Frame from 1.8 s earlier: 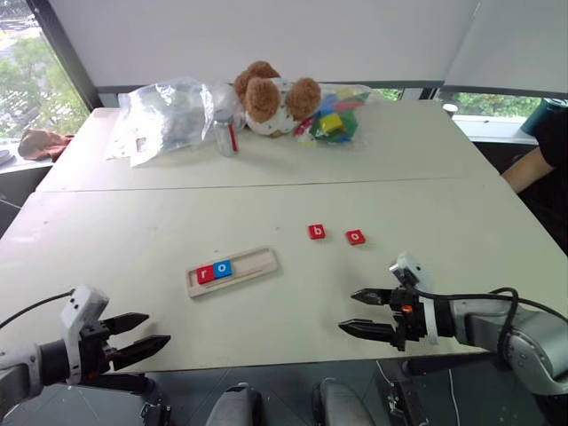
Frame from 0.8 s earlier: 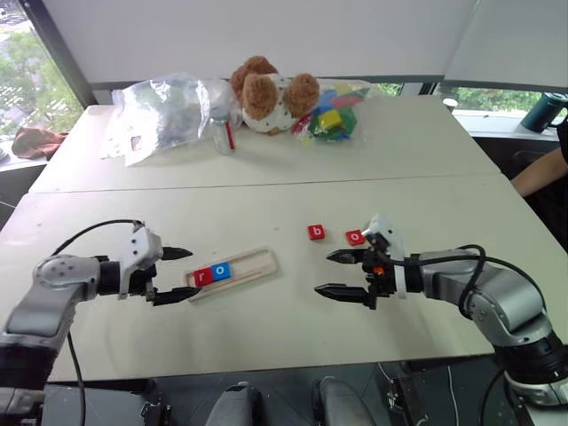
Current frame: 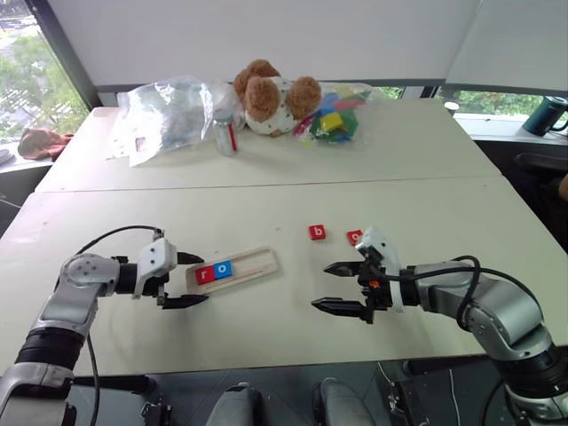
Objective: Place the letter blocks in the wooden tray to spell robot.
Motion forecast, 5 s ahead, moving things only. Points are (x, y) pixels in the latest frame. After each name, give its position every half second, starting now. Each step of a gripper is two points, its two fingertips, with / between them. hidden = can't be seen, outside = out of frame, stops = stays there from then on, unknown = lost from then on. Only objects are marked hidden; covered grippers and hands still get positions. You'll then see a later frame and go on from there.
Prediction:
wooden tray: (232, 272) (251, 276) (279, 277) stops
red letter r block: (205, 275) (223, 276) (252, 273) (256, 271) (251, 273) (248, 274) (252, 273) stops
blue letter o block: (223, 270) (242, 274) (270, 274) (274, 271) (269, 272) (266, 272) (270, 272) stops
red letter b block: (317, 232) (318, 232) (320, 232) (319, 231) (313, 229) (318, 233) (362, 256) (365, 269) (365, 271) (366, 271) (350, 271)
left gripper: (205, 261)/(209, 296) (223, 263)/(225, 296) (253, 259)/(251, 293) (255, 257)/(254, 293) (237, 254)/(241, 291) (226, 251)/(233, 289) (241, 248)/(247, 288) (239, 245)/(243, 284) (233, 248)/(237, 288) (233, 255)/(236, 297) (225, 256)/(229, 297)
right gripper: (323, 270)/(311, 303) (335, 259)/(319, 288) (350, 236)/(325, 256) (339, 223)/(311, 237) (327, 223)/(306, 235) (327, 229)/(310, 237) (372, 255)/(353, 259) (381, 260)/(355, 263) (382, 254)/(358, 271) (374, 260)/(366, 290) (352, 262)/(349, 283)

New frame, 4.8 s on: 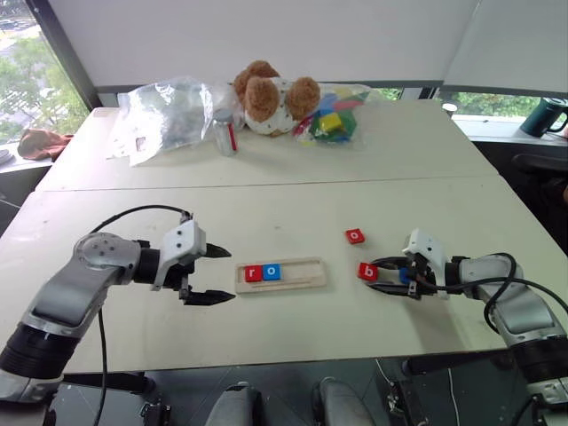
blue letter o block: (272, 272) (273, 272) (271, 272) (266, 272) stops
red letter b block: (367, 272) (323, 270) (296, 270) (286, 270) (280, 271) stops
red letter o block: (354, 236) hidden (354, 235) hidden hidden hidden (353, 235) (357, 244) (363, 259) (367, 271) (359, 272)
left gripper: (233, 255)/(236, 296) (215, 258)/(219, 298) (213, 264)/(218, 304) (214, 263)/(220, 302) (216, 262)/(223, 302) (217, 262)/(224, 301) (239, 242)/(247, 281) (244, 240)/(252, 278) (247, 242)/(254, 280) (251, 244)/(258, 281) (246, 242)/(252, 280)
right gripper: (371, 263)/(366, 284) (325, 260)/(323, 281) (296, 259)/(297, 280) (286, 260)/(287, 280) (280, 260)/(281, 280) (277, 236)/(277, 271) (357, 225)/(331, 233) (374, 236)/(346, 239) (375, 254)/(352, 256) (375, 267)/(357, 269) (376, 258)/(352, 272)

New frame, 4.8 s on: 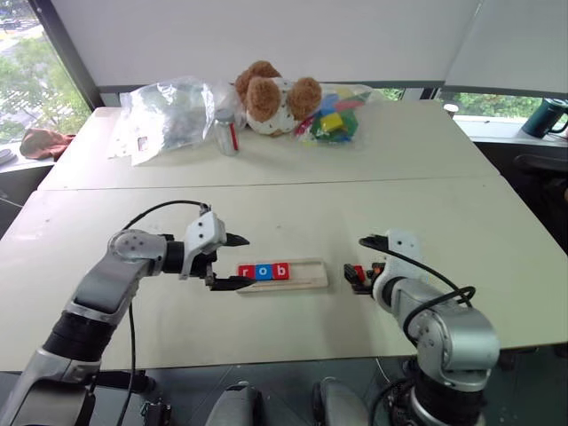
red letter o block: (359, 272) (359, 272) (359, 271) (335, 258) (308, 261) (296, 269) (293, 270) stops
blue letter t block: hidden (410, 276) hidden (410, 276) (410, 276) hidden hidden (410, 276) (407, 275) (406, 273) (386, 266)
left gripper: (250, 242)/(257, 280) (240, 242)/(245, 280) (238, 247)/(242, 287) (232, 249)/(237, 289) (229, 252)/(235, 291) (230, 254)/(237, 292) (231, 254)/(238, 292) (233, 252)/(240, 290) (252, 246)/(258, 285) (261, 247)/(266, 285) (258, 249)/(263, 287)
right gripper: (376, 264)/(345, 265) (376, 249)/(362, 282) (363, 258)/(359, 282) (334, 248)/(334, 267) (307, 250)/(308, 270) (295, 259)/(296, 278) (289, 254)/(291, 283) (298, 220)/(295, 256) (377, 243)/(355, 257) (417, 267)/(387, 267) (398, 264)/(375, 265)

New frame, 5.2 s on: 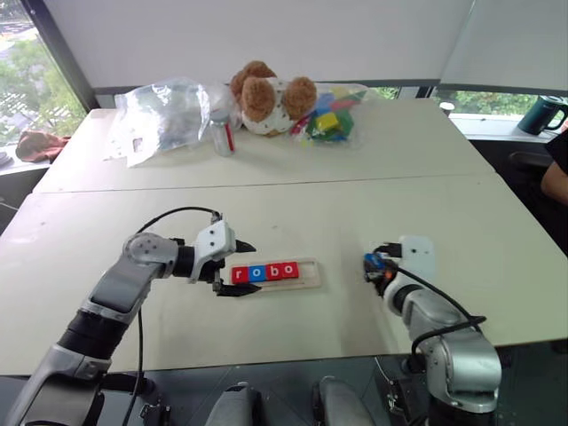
blue letter t block: (374, 262) (350, 265) (344, 265) (343, 265) (343, 263) (328, 255) (319, 260) (311, 266) (307, 269) stops
left gripper: (257, 249)/(262, 288) (249, 244)/(255, 282) (232, 240)/(238, 277) (219, 246)/(224, 285) (218, 245)/(226, 283) (217, 244)/(225, 281) (221, 245)/(229, 282) (225, 246)/(233, 283) (228, 245)/(235, 282) (230, 242)/(237, 280) (231, 241)/(238, 279)
right gripper: (384, 259)/(365, 262) (369, 252)/(345, 260) (374, 248)/(353, 266) (362, 256)/(363, 293) (343, 248)/(345, 275) (330, 245)/(330, 264) (321, 251)/(322, 270) (312, 256)/(313, 276) (310, 259)/(311, 279) (308, 261)/(310, 280) (305, 254)/(308, 288)

